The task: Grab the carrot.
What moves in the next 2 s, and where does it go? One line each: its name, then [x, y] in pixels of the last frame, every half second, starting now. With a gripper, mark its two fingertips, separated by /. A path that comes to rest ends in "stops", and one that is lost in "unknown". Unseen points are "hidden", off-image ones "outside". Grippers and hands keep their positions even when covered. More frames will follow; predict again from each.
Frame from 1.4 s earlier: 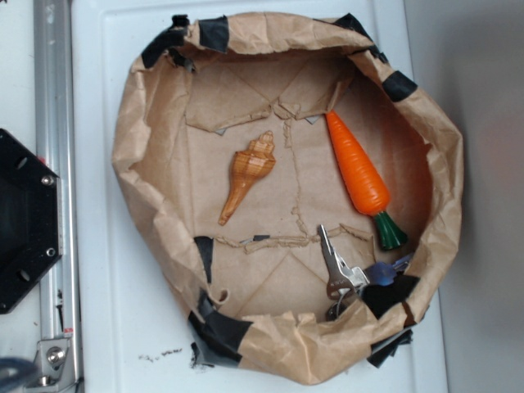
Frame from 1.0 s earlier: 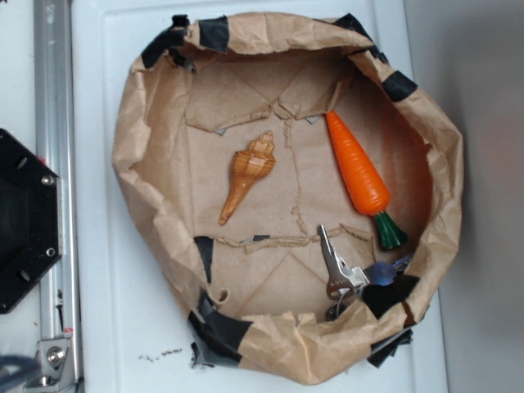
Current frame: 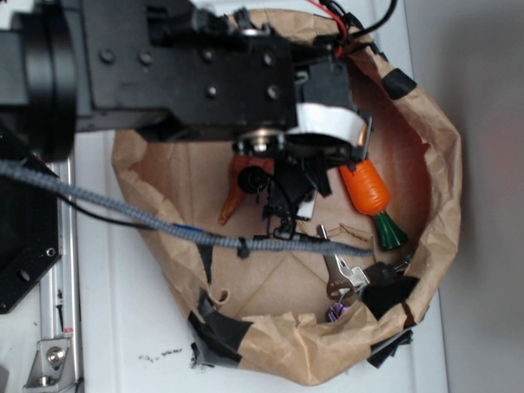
orange toy carrot: [363, 179] [363, 179] [359, 183] [317, 177] [283, 166]
brown spiral seashell: [249, 172] [249, 172] [249, 172] [222, 177] [206, 180]
black robot gripper: [292, 211]/[301, 119] [318, 221]/[337, 136] [347, 229]/[370, 156] [318, 209]/[333, 158] [304, 190]/[311, 148]

